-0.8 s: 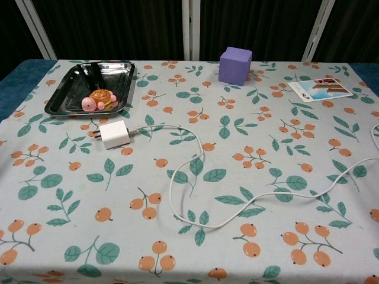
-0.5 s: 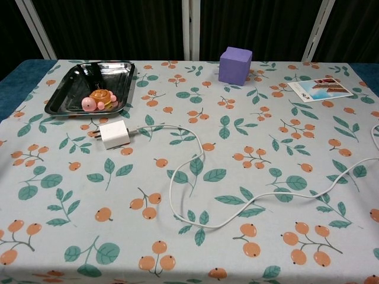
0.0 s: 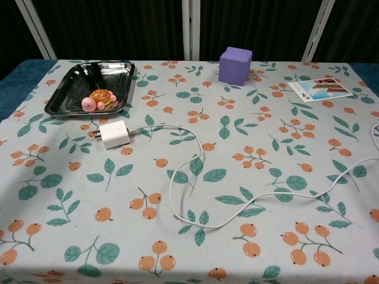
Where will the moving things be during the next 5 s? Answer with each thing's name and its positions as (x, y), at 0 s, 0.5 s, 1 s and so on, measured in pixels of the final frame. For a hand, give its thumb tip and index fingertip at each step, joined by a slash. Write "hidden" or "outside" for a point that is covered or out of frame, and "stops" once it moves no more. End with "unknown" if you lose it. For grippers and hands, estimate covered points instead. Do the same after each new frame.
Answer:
white charger adapter: (114, 135) (114, 135) (114, 135) (117, 139) (118, 140) (119, 137) (138, 124) (175, 98) (195, 84) (204, 81) (206, 81)
white charging cable: (255, 198) (255, 198) (255, 198) (257, 198) (258, 198) (258, 198) (260, 198) (264, 198) stops
left robot hand: outside outside (104, 151)/(115, 119) (117, 152)/(126, 124) (109, 154)/(117, 126) (111, 151)/(115, 125) (132, 138)/(133, 112) (170, 114)/(168, 86) (190, 102)/(186, 71) (199, 99)/(194, 67) (201, 100)/(196, 68)
right robot hand: outside outside outside outside outside outside outside (329, 99)/(312, 45) (255, 88)/(245, 56) (233, 82)/(229, 65) (227, 82)/(226, 70)

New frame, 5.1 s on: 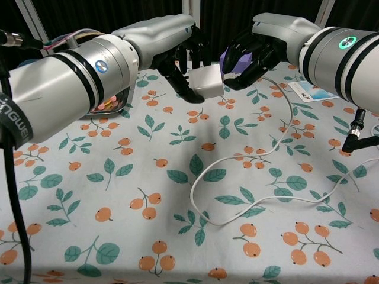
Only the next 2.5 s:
white charger adapter: (206, 82) (204, 83) (175, 96) (145, 130) stops
white charging cable: (265, 198) (265, 198) (267, 197) (275, 195) (277, 194) (279, 192)
left robot hand: (201, 100)/(196, 68) (199, 101)/(194, 69) (170, 112)/(167, 82) (139, 144)/(139, 118) outside outside
right robot hand: (226, 82)/(226, 71) (224, 85)/(225, 74) (253, 84)/(254, 75) (290, 93)/(290, 85) outside outside

